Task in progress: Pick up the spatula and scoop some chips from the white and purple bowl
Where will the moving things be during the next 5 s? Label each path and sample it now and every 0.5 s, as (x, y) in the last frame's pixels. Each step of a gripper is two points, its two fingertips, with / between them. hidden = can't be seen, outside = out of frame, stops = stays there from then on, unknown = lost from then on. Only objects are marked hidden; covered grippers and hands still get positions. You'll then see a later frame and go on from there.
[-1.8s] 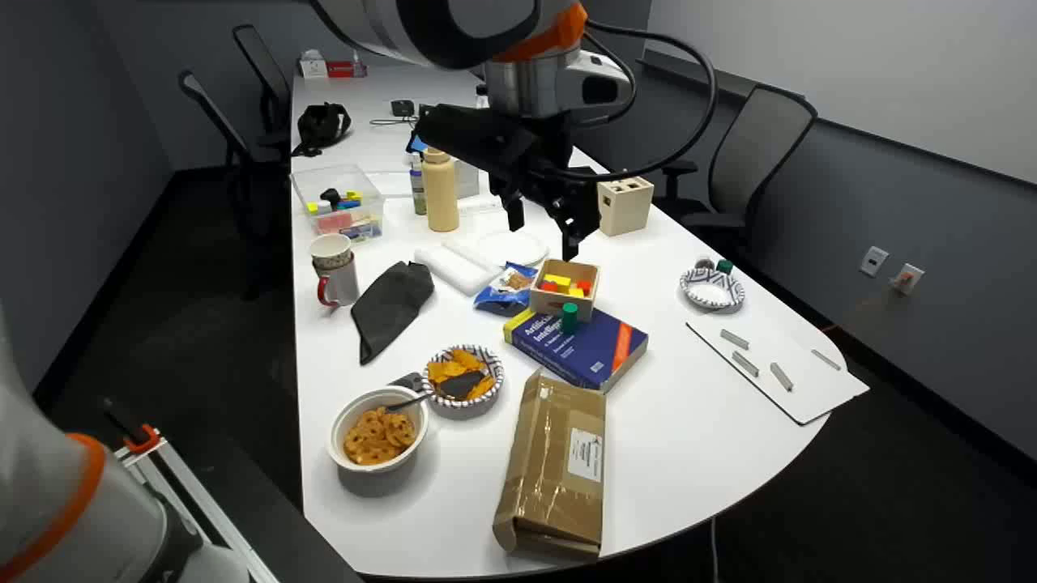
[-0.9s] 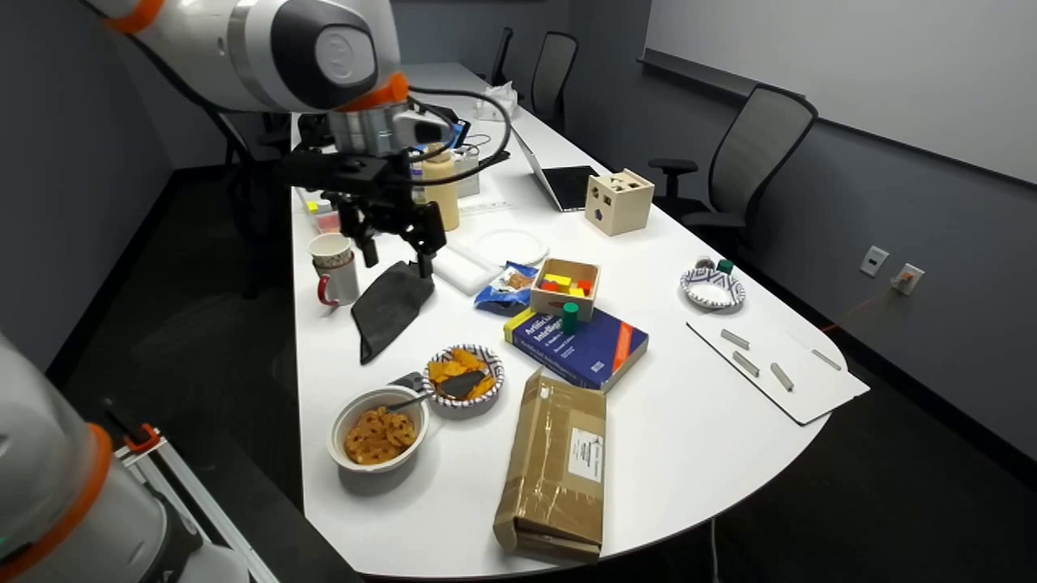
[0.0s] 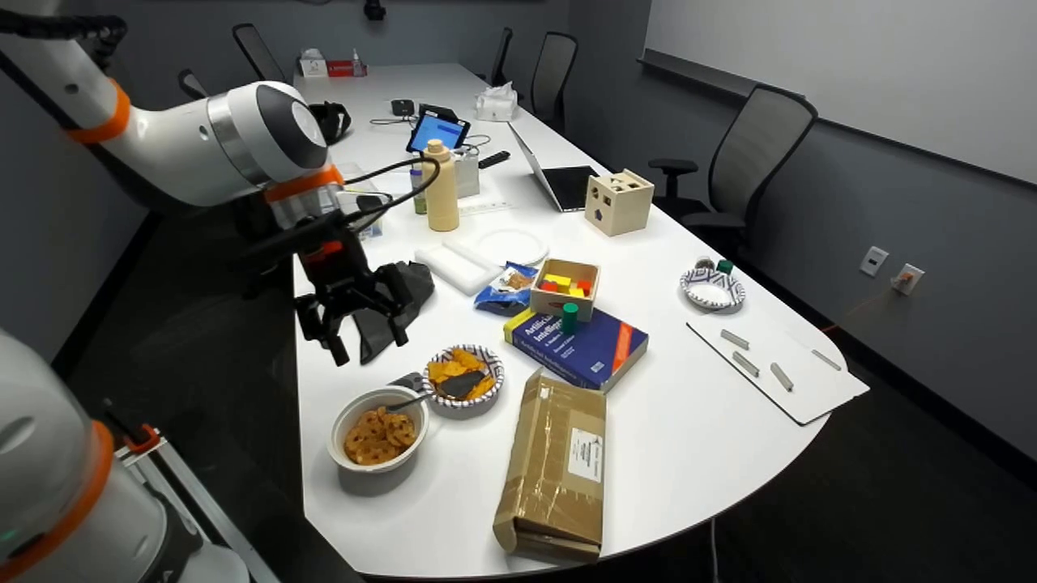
gripper: (403, 343)/(348, 361) (406, 369)/(353, 390) (409, 398)/(359, 416) (418, 404)/(371, 420) (429, 391)/(388, 406) (432, 393)/(392, 407) (427, 401)/(407, 407) (431, 393)/(411, 400) (442, 381)/(404, 399) (438, 377)/(399, 394) (460, 371)/(415, 367)

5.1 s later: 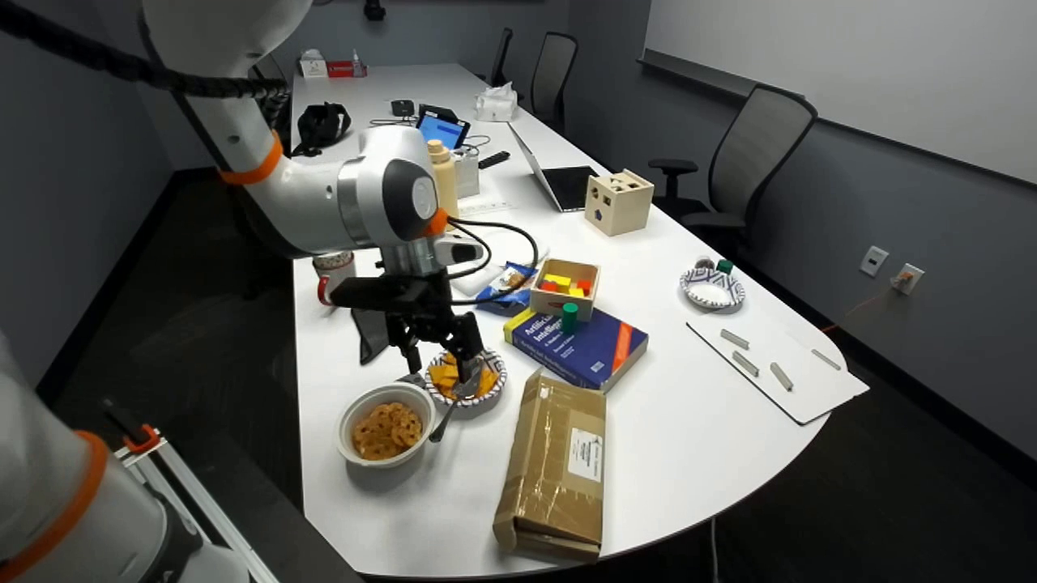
white and purple patterned bowl of chips: (465, 377) (465, 377) (465, 377) (465, 377) (465, 377) (465, 377) (465, 377) (465, 377) (468, 380) (481, 391) (489, 397)
gripper: (464, 377)/(418, 370) (465, 415)/(419, 390) (450, 419)/(402, 393) (447, 422)/(400, 384) (454, 429)/(416, 384) (475, 433)/(440, 392) (476, 430)/(442, 391) (467, 436)/(435, 398) (451, 433)/(438, 417) (449, 430)/(448, 428) (444, 419)/(443, 418)

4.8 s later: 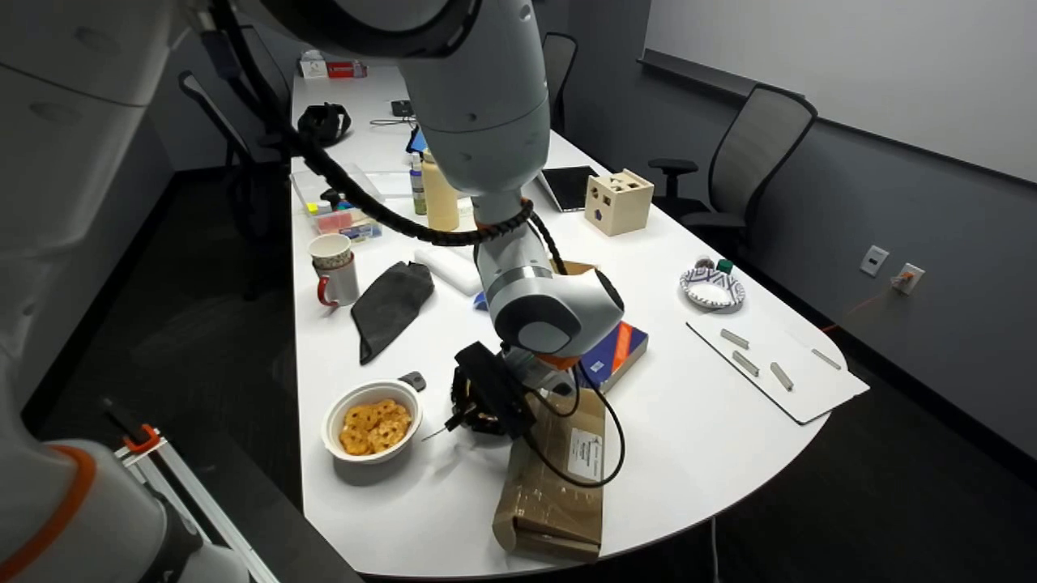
metal spatula with dark head: (465, 415) (453, 383) (442, 359) (436, 356) (434, 364) (434, 380) (444, 389) (445, 384) (430, 384) (413, 384) (410, 389)
white and purple patterned bowl of chips: (489, 398) (489, 396) (489, 394) (489, 394) (489, 394) (491, 393) (494, 390) (499, 390) (487, 392) (474, 394) (469, 395)
gripper: (450, 428)/(449, 427) (431, 392)/(430, 391) (417, 370)/(417, 368) (410, 366)/(409, 365) (408, 370)/(407, 369) (405, 392)/(405, 390) (421, 402)/(421, 400) (422, 397)/(422, 395) (390, 392)/(390, 390) (368, 388)/(367, 387) (395, 395)/(394, 393)

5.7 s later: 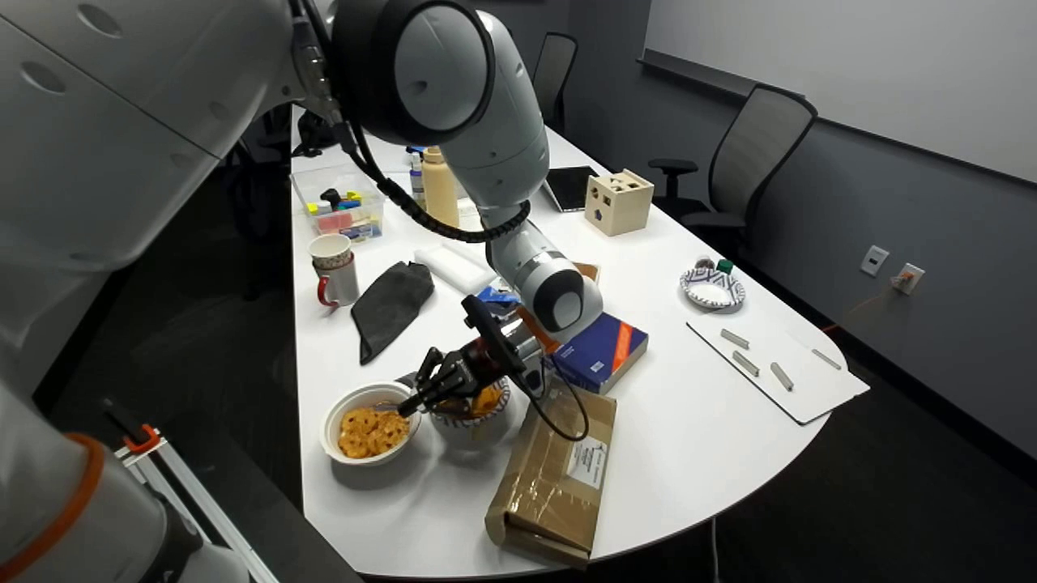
metal spatula with dark head: (423, 402) (415, 396) (411, 394) (404, 403) (388, 406) (401, 404) (410, 405) (388, 412) (381, 416) (390, 403) (401, 390)
white bowl of pretzel snacks: (369, 426) (369, 426) (369, 426) (364, 427) (349, 430) stops
white and purple patterned bowl of chips: (470, 395) (465, 397) (462, 398) (457, 400) (443, 404) (447, 397) (452, 394) (451, 394) (446, 392) (450, 376) (462, 369)
orange chip: (455, 408) (449, 476) (446, 517) stops
gripper: (401, 416)/(400, 414) (381, 403)/(380, 401) (394, 402)/(393, 400) (384, 412)/(383, 410) (362, 417)/(361, 415) (378, 416)/(377, 414) (391, 417)/(390, 415) (365, 417)/(364, 415) (360, 426)/(359, 424) (369, 416)/(369, 414) (382, 399)/(381, 397)

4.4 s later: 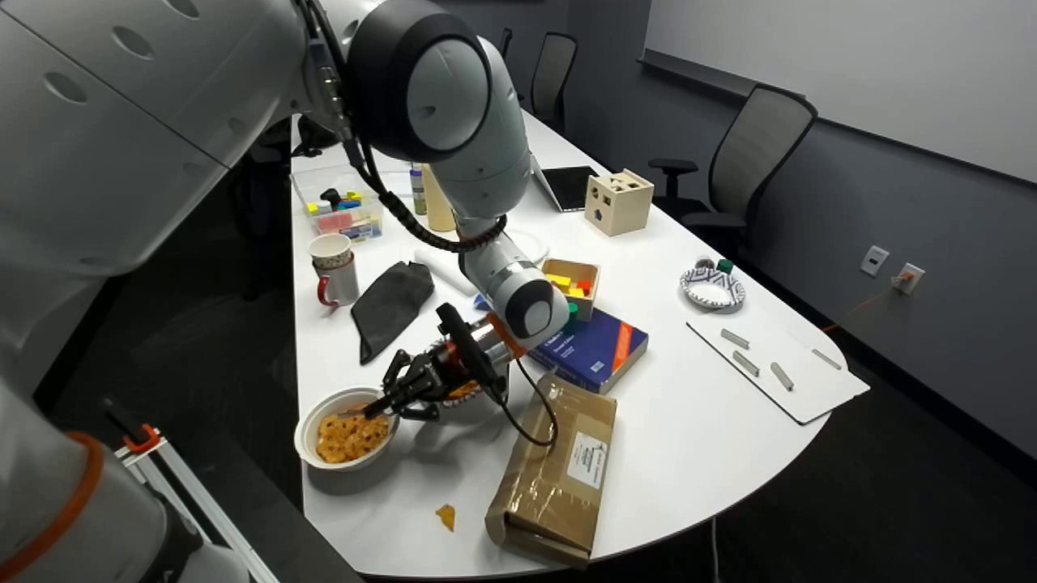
metal spatula with dark head: (387, 406) (399, 391) (408, 386) (412, 383) (409, 382) (411, 377) (415, 378) (408, 395) (398, 411) (393, 421) (389, 432)
white bowl of pretzel snacks: (345, 429) (345, 429) (345, 429) (345, 429) (345, 429) (345, 429) (345, 429) (343, 427) (335, 422) (327, 427) (319, 432)
white and purple patterned bowl of chips: (447, 377) (461, 370) (463, 368) (462, 368) (459, 363) (458, 353) stops
gripper: (367, 418)/(366, 417) (379, 403)/(378, 402) (397, 393)/(396, 392) (390, 395)/(389, 393) (387, 395)/(386, 393) (389, 387)/(389, 386) (398, 386)/(398, 384) (391, 413)/(390, 411) (385, 427)/(383, 426) (392, 426)/(382, 419) (408, 428)/(374, 404)

